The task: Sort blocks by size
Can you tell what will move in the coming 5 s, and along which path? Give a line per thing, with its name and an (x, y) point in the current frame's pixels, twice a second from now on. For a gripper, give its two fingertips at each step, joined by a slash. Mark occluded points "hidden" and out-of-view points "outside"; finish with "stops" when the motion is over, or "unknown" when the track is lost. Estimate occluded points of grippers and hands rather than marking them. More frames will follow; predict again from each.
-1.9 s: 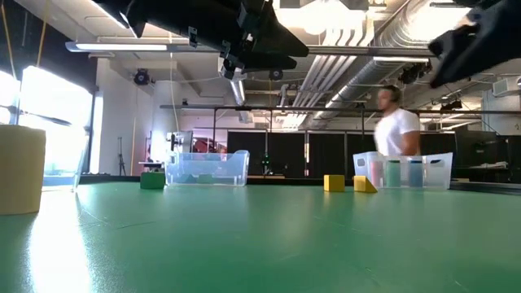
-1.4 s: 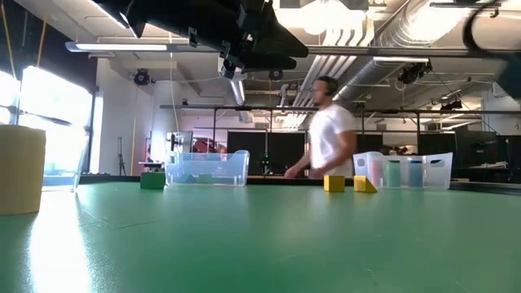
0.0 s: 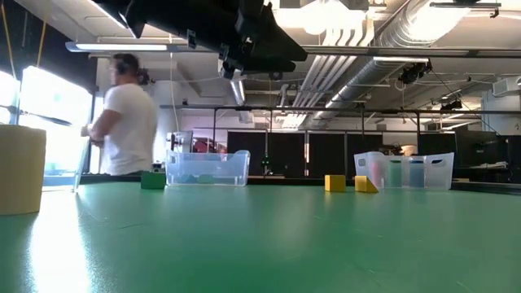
yellow wedge block: hidden hidden hidden hidden (487, 126) (407, 99) (393, 62) (388, 52) (386, 50) (363, 67) (254, 165)
robot's left gripper: (296, 67)/(306, 58) (296, 69)/(305, 60) (296, 69)/(306, 60) (296, 68)/(306, 59) (307, 40)/(315, 34) (373, 32)/(386, 38) (379, 47)/(394, 56) (385, 45)/(397, 57) (396, 43)/(410, 56) (397, 47)/(406, 56) (390, 60)/(398, 68)
robot's right gripper: outside outside outside outside (515, 148)/(486, 153) (408, 96)/(388, 110) (401, 60)/(381, 76) (396, 60)/(377, 76) (389, 52)/(370, 68) (391, 55)/(370, 75) (405, 93)/(388, 110)

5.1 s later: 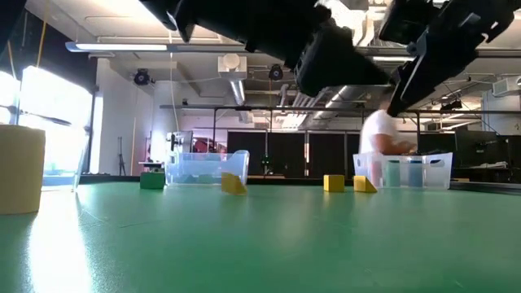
yellow wedge block: (233, 184) (221, 184) (221, 184) (222, 184) (230, 171) (245, 114) (238, 118) (225, 165) (228, 174) stops
robot's left gripper: (379, 67)/(388, 77) (241, 124)/(249, 131) (227, 175)/(233, 187) (226, 190)/(229, 198) (228, 193)/(228, 194) (257, 97)/(258, 99) (240, 122)/(242, 123) (229, 170)/(231, 171) (231, 172)/(234, 173) (224, 166)/(230, 168) (237, 126)/(243, 127)
robot's right gripper: (404, 100)/(391, 114) (407, 99)/(394, 108) (407, 90)/(393, 99) (403, 85)/(390, 95) (421, 84)/(399, 95) (432, 56)/(410, 68) (429, 87)/(408, 94) (429, 88)/(407, 93) (429, 87)/(407, 93) (429, 88)/(408, 94) (434, 88)/(411, 95)

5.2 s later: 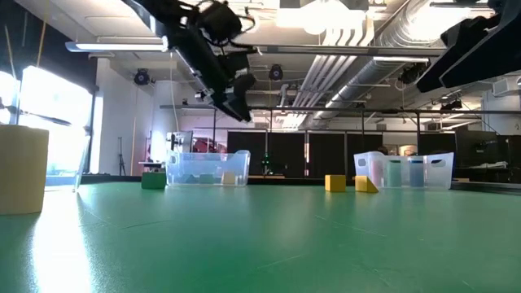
yellow cylinder: (18, 169) (18, 169) (18, 169) (18, 169) (18, 169) (18, 169) (18, 169) (19, 169) (103, 144) (242, 65) (290, 11)
robot's left gripper: (242, 120)/(249, 121) (261, 89)/(268, 87) (337, 43)/(346, 35) (306, 55)/(311, 55) (61, 82)/(50, 72) (5, 112)/outside (30, 148)/(13, 141) (38, 162)/(27, 156) (57, 156)/(50, 153) (257, 55)/(263, 48) outside
robot's right gripper: (441, 85)/(417, 91) (436, 81)/(417, 88) (437, 80)/(420, 86) (430, 74)/(416, 79) (405, 71)/(394, 73) (390, 74)/(376, 75) (390, 74)/(376, 76) (391, 75)/(376, 76) (390, 75)/(376, 76) (396, 40)/(371, 50) (345, 12)/(336, 6)

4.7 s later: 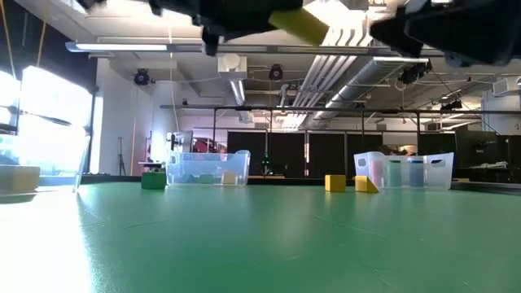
yellow cylinder: (299, 24) (284, 2) (283, 1) (282, 1) (301, 3) (348, 20) (380, 84) (390, 120) (395, 146) (398, 163) (397, 171)
robot's left gripper: (292, 21)/(298, 10) outside outside outside outside (279, 11)/outside (278, 16)/outside stops
robot's right gripper: (406, 31)/(371, 34) (322, 2)/outside outside outside (298, 3)/(299, 4) (351, 7)/(356, 8) (391, 85)/(397, 85) (389, 127)/(395, 127) (396, 155)/(402, 155) (396, 166)/(401, 165) (395, 171)/(401, 171)

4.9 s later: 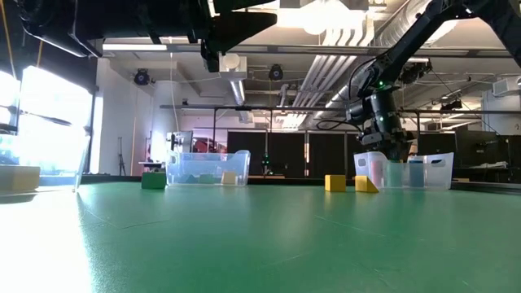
robot's left gripper: (278, 17)/outside (278, 20)/outside (278, 20)/outside (278, 20)/outside (278, 20)/outside (277, 21)/(280, 2) (225, 44)/(237, 40) (198, 51)/(213, 49) (212, 69)/(221, 62) (146, 140)/(157, 140) (147, 158)/(165, 157)
robot's right gripper: (395, 171)/(401, 171) (395, 171)/(404, 170) (397, 145)/(406, 143) (374, 104)/(381, 107) (360, 95)/(363, 101) (364, 68)/(355, 82) (367, 93)/(358, 106) (361, 102)/(353, 114) (361, 100)/(353, 113) (355, 98)/(349, 111) (331, 114)/(331, 119)

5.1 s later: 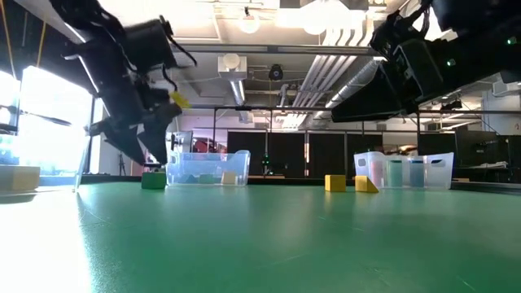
green cube: (153, 181) (156, 181) (199, 141) (215, 100) (124, 68) (26, 109) (24, 134) hidden hidden hidden hidden
yellow cube: (19, 178) (19, 178) (19, 178) (19, 178) (19, 178) (19, 178) (19, 178) (19, 178) (19, 178) (45, 179) (45, 179)
robot's left gripper: (145, 164)/(163, 164) (150, 188)/(163, 190) (172, 179)/(179, 180) (234, 98)/(236, 96) (91, 80)/(87, 77) outside (9, 136)/(18, 139) outside outside outside outside

